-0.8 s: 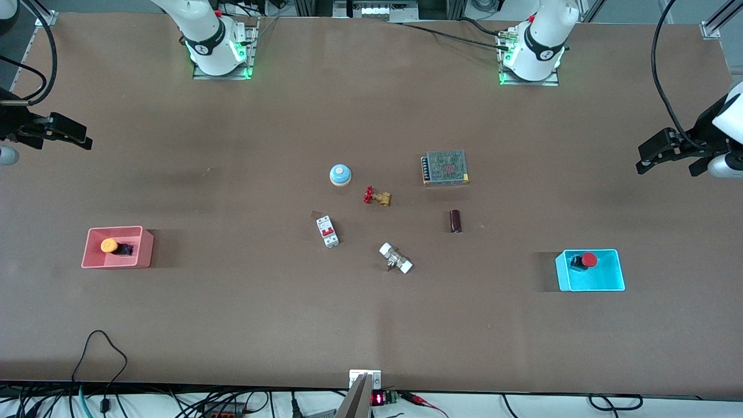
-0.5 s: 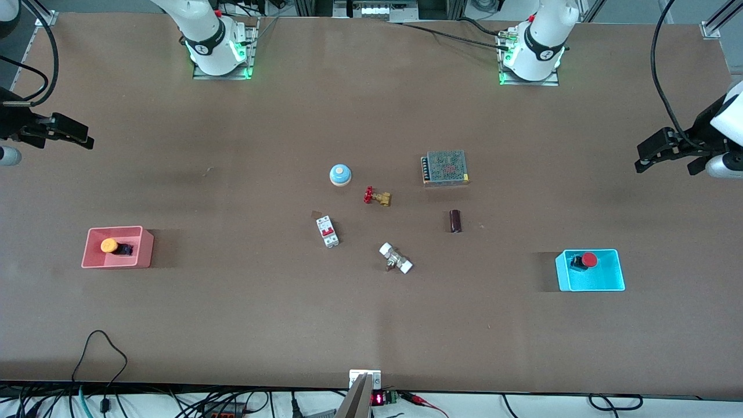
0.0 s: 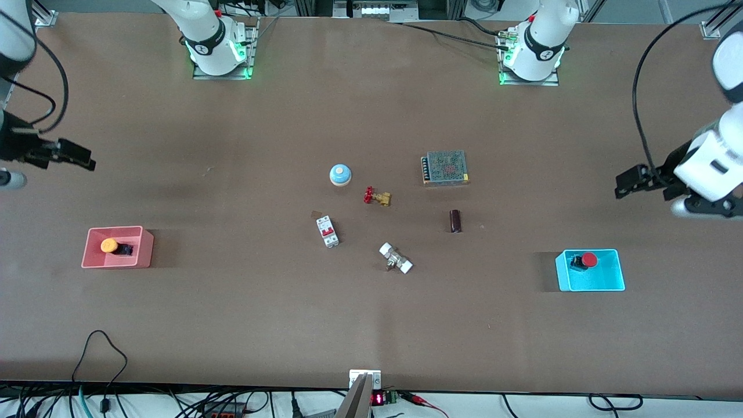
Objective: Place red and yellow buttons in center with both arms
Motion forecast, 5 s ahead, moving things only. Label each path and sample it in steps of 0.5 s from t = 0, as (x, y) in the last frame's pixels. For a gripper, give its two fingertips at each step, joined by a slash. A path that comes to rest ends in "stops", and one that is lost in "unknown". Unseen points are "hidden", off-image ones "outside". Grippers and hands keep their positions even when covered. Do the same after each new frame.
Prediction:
yellow push button: (115, 246) (115, 246) (115, 246) (115, 246) (115, 246) (115, 246) (115, 246) (115, 246) (91, 237) (161, 223) (195, 221)
red push button: (584, 261) (584, 261) (584, 261) (584, 261) (584, 261) (595, 264) (580, 254) (535, 238) (487, 231) hidden hidden
robot's left gripper: (617, 196)/(661, 198) (600, 235)/(639, 236) (580, 255)/(614, 255) (574, 260)/(606, 259) (578, 260)/(597, 260) (589, 266)/(603, 266) (583, 251)/(599, 251) (525, 235)/(540, 235) (481, 232)/(494, 232) (473, 230)/(489, 229) (479, 240)/(507, 238)
robot's right gripper: (48, 166)/(91, 168) (66, 229)/(104, 229) (85, 249)/(120, 248) (93, 250)/(128, 248) (96, 248)/(129, 245) (102, 248)/(132, 246) (107, 249)/(130, 248) (110, 251)/(124, 250) (86, 241)/(102, 238) (153, 228)/(168, 226) (202, 225)/(217, 224)

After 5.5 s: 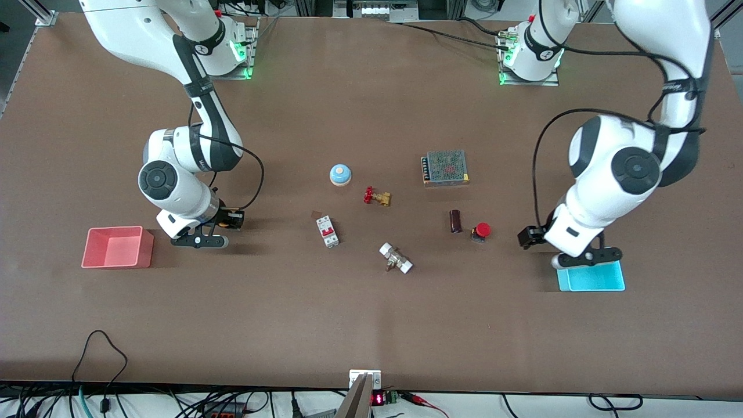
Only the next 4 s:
robot's left gripper: (526, 245)/(560, 241) (585, 224)/(626, 223) (614, 200)/(660, 201) (641, 181)/(690, 184) (631, 182)/(679, 186) (631, 181)/(678, 183) (639, 171)/(688, 173) stops
robot's right gripper: (222, 224)/(236, 224) (229, 225)/(243, 225) (225, 230)/(250, 230) (157, 222)/(194, 226) (60, 201)/(104, 203) (56, 199)/(101, 200) (41, 184)/(84, 183) (38, 162)/(82, 164) (47, 157)/(91, 158)

